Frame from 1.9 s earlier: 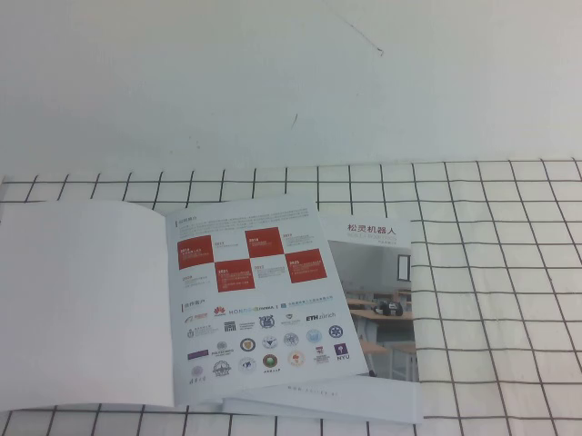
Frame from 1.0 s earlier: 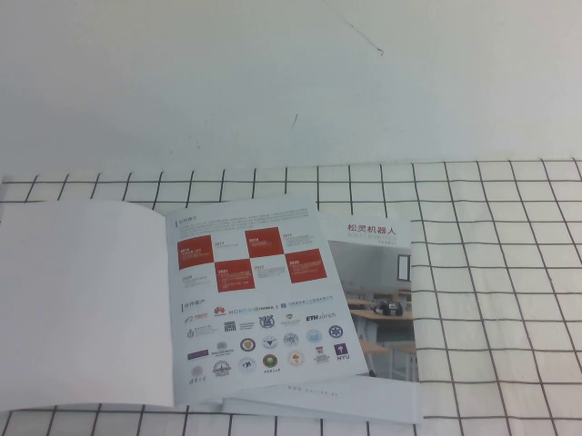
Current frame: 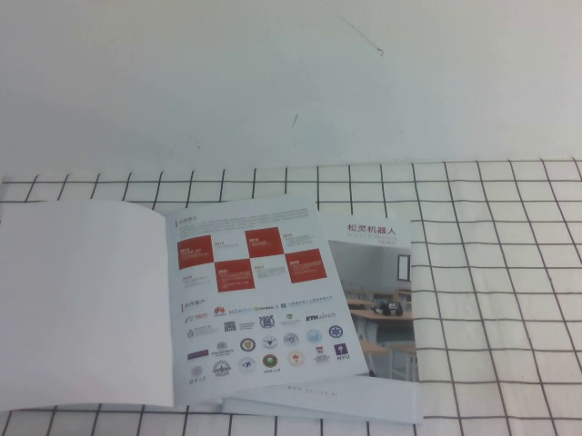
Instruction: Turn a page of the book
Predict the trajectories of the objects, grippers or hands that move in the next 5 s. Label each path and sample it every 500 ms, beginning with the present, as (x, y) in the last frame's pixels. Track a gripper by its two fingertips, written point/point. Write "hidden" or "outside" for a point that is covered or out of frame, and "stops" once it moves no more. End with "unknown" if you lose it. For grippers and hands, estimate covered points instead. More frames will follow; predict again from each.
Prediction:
robot's left gripper: outside outside outside (3, 382)/(3, 382) outside outside outside (23, 264)/(23, 264) (105, 281)/(106, 281) (142, 298)/(143, 298) (136, 326)/(136, 326)
robot's right gripper: outside outside outside outside outside outside outside outside outside (469, 320)/(470, 320) (374, 299)/(375, 299)

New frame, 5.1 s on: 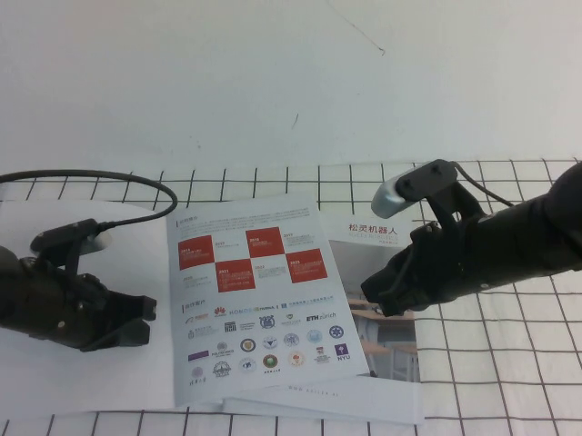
printed book page: (256, 299) (256, 299) (256, 299) (256, 299) (256, 299) (251, 292) (256, 299) (256, 299) (256, 299) (254, 296) (243, 282)
robot's left gripper: (144, 332)/(144, 332) (151, 328)/(151, 328) (156, 341)/(156, 341) stops
robot's right gripper: (368, 290)/(369, 290) (344, 294)/(360, 284) (339, 304)/(355, 294) (324, 301)/(341, 291) (324, 305)/(341, 296) (300, 310)/(316, 302) (285, 304)/(299, 295) (325, 294)/(345, 282) (324, 293)/(344, 282) (317, 299)/(337, 289) (296, 295)/(315, 287)

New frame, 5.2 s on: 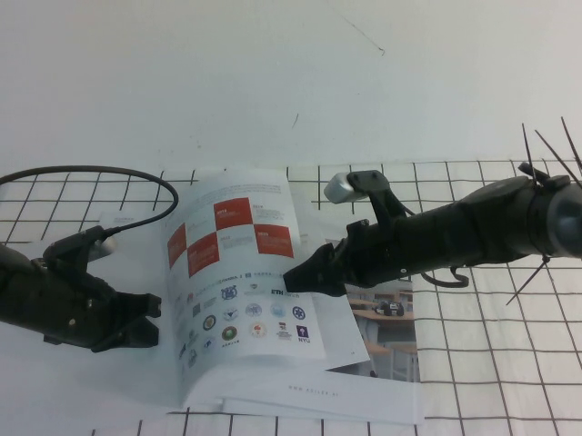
printed book page: (239, 277) (221, 265) (198, 254) (207, 258) (211, 262) (211, 262) (211, 262) (212, 262) (218, 260) (223, 260) (198, 267)
robot's left gripper: (157, 341)/(157, 341) (157, 341)/(157, 341) (160, 340)/(160, 340) (169, 335)/(169, 335) (164, 262)/(164, 262) (203, 280)/(203, 281) (291, 322)/(291, 323) (264, 318)/(264, 318) (253, 307)/(253, 307) (252, 306)/(252, 306) (247, 302)/(247, 303)
robot's right gripper: (286, 282)/(304, 275) (260, 260)/(273, 255) (245, 246)/(253, 240) (242, 242)/(250, 234) (244, 239)/(254, 231) (244, 239)/(255, 231) (245, 239)/(255, 230) (246, 238)/(256, 229) (272, 222)/(283, 206) (316, 252)/(316, 252) (318, 314)/(318, 313)

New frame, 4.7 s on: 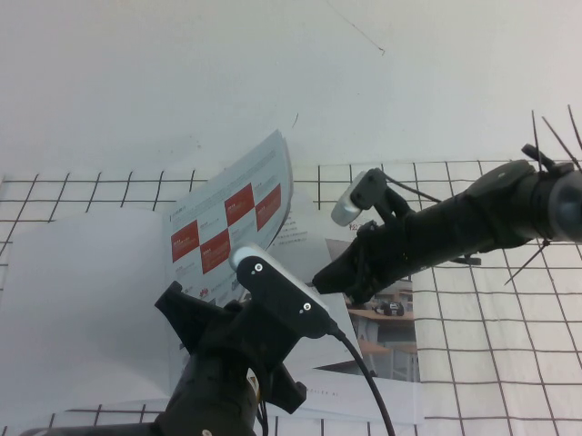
printed book page: (225, 261) (181, 272) (137, 283) (94, 294) stops
robot's left gripper: (252, 306)/(252, 306) (223, 287)/(223, 287) (98, 299)/(98, 299) (80, 325)/(80, 325) (119, 311)/(119, 311) (81, 304)/(81, 305) (22, 398)/(22, 398) outside outside outside outside
robot's right gripper: (317, 285)/(317, 285) (320, 315)/(320, 315) (321, 316)/(321, 315) (321, 316)/(321, 316) (324, 289)/(324, 289) (343, 203)/(343, 203) (485, 148)/(485, 148) outside outside stops

